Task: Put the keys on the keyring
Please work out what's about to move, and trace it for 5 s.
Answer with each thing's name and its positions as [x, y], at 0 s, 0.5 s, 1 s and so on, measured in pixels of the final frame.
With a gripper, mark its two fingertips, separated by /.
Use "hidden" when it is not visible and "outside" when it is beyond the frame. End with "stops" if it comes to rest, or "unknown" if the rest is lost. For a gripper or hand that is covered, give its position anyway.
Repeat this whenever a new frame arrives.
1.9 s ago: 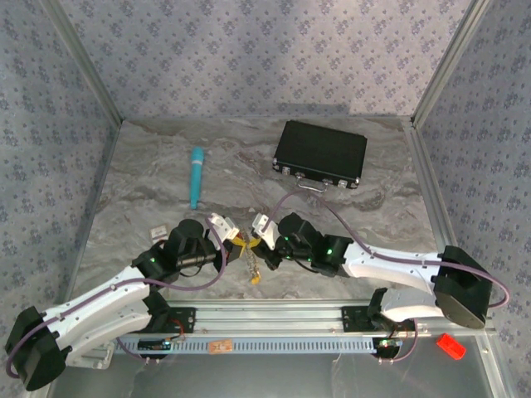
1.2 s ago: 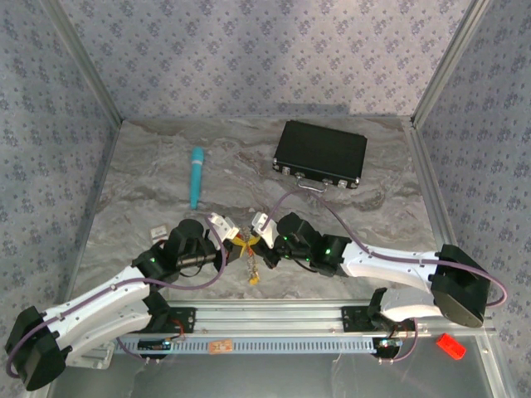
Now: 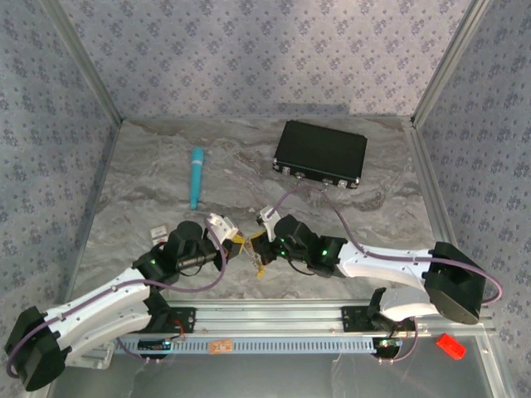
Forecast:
large metal keyring: [252, 254] [250, 251] [246, 250] [251, 254] [264, 260] [266, 261] [267, 263] [267, 263] [267, 263] stops
key with red tag: hidden hidden [231, 226] [237, 228] [241, 231] hidden hidden hidden hidden hidden hidden
robot's left gripper: [244, 241]/[244, 241] [244, 244]/[244, 244] [242, 244]/[242, 244] [242, 243]/[242, 243] [241, 243]/[241, 243] [237, 240]/[246, 248] [272, 247]/[282, 256] [284, 254]/[290, 260] [284, 257]/[288, 260] [286, 256]/[286, 256] [280, 249]/[280, 249]
robot's right gripper: [252, 239]/[252, 239] [251, 242]/[251, 241] [252, 242]/[252, 241] [250, 244]/[254, 242] [260, 236]/[268, 231] [291, 237]/[304, 235] [326, 236]/[340, 239] [340, 236]/[354, 240] [341, 237]/[354, 240] [341, 237]/[354, 240] [329, 229]/[340, 230]

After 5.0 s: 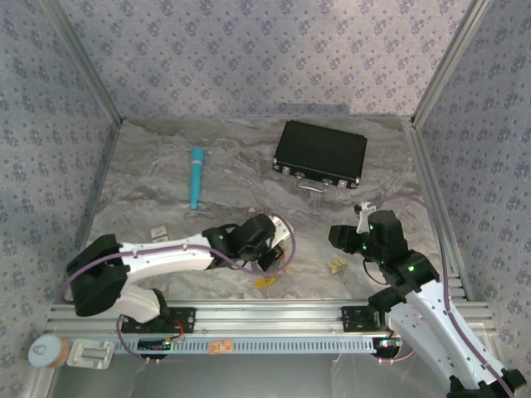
large metal keyring: [270, 260] [267, 253] [263, 255] [262, 255] stops
key with red and white tag: [282, 259] [274, 249] [268, 250] [267, 250] [267, 251] [266, 251] [265, 249] [270, 247] [280, 253] [287, 257] [288, 256]
robot's left gripper: [281, 249]/[281, 249] [268, 245]/[268, 245] [262, 248]/[262, 248] [262, 249]/[262, 249] [262, 249]/[262, 249] [261, 249]/[261, 249] [259, 246]/[259, 246] [259, 246]/[259, 246] [258, 238]/[258, 238] stops
robot's right gripper: [330, 230]/[341, 231] [299, 235]/[307, 227] [276, 243]/[279, 234] [267, 247]/[269, 240] [266, 249]/[267, 247] [266, 248]/[267, 248] [266, 245]/[266, 245] [268, 240]/[268, 239] [284, 252]/[284, 252] [282, 241]/[291, 237] [264, 239]/[270, 233]

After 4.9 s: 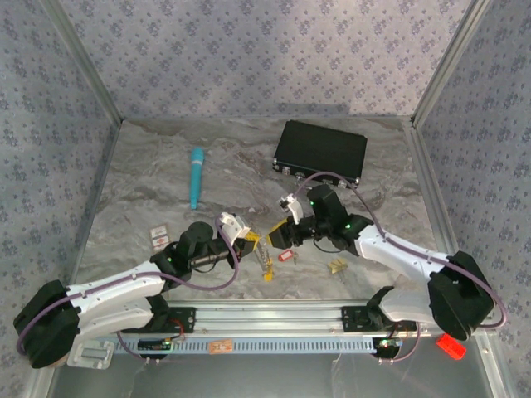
robot's left gripper: [258, 238]/[258, 238] [258, 238]/[258, 238] [258, 238]/[258, 238] [258, 239]/[258, 239] [259, 242]/[259, 242] [260, 247]/[260, 247] stops
robot's right gripper: [266, 238]/[272, 233] [261, 243]/[267, 238] [261, 247]/[262, 246] [259, 263]/[261, 254] [273, 247]/[276, 238] [265, 251]/[267, 243] [262, 250]/[262, 246] [262, 251]/[263, 244] [266, 254]/[266, 246] [262, 254]/[262, 249] [261, 252]/[261, 252]

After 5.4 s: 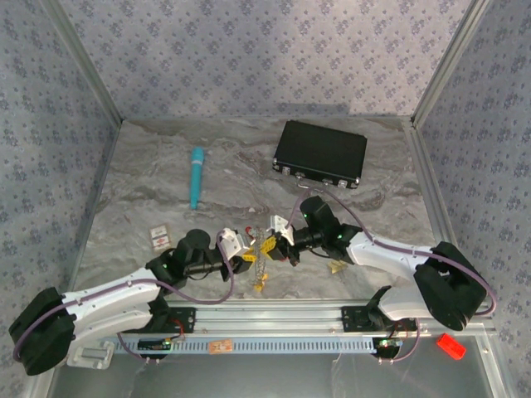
robot's right gripper: [261, 252]/[261, 252] [259, 254]/[259, 254] [259, 256]/[259, 256] [259, 256]/[259, 256] [259, 256]/[259, 256] [259, 256]/[259, 252] [275, 245]/[279, 236] [277, 245]/[285, 238] [263, 243]/[269, 236] [296, 249]/[307, 248] [291, 252]/[302, 250]

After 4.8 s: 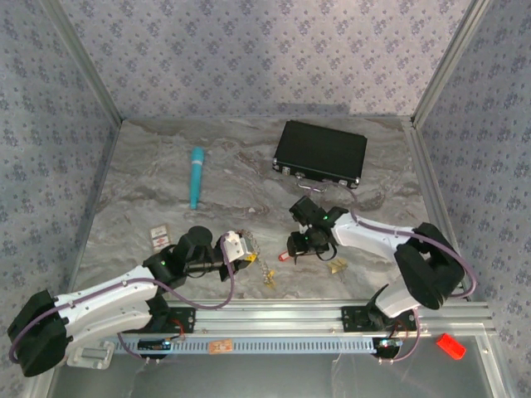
key with red and white tag: [288, 256] [289, 256] [287, 254] [288, 253] [287, 251] [286, 251] [287, 250] [288, 249] [288, 245] [280, 240] [269, 250]
robot's right gripper: [293, 251]/[305, 250] [292, 251]/[299, 250] [295, 248]/[295, 248] [296, 249]/[298, 249] [293, 249]/[296, 249] [291, 249]/[297, 248] [292, 252]/[296, 251] [293, 251]/[294, 251] [293, 238]/[293, 238] [280, 236]/[280, 236] [268, 247]/[268, 247]

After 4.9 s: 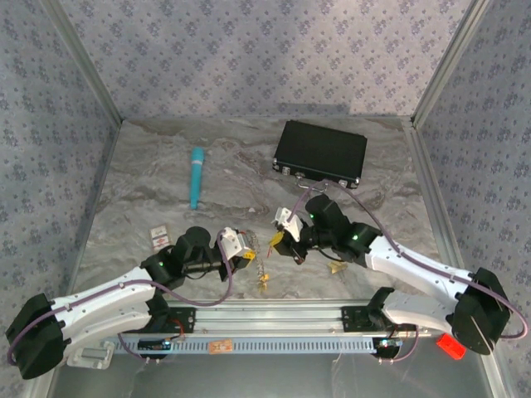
key with red and white tag: [270, 250] [266, 250] [262, 249] [258, 248] [257, 247] [257, 245] [259, 243] [263, 242] [263, 247] [261, 251] [260, 254]
robot's right gripper: [271, 245]/[271, 245] [260, 250]/[260, 250] [258, 250]/[258, 249] [258, 246]/[258, 246] [258, 244]/[258, 243] [258, 243]/[258, 243] [259, 243]/[259, 243] [269, 238]/[269, 238] [262, 242]/[262, 242] stops

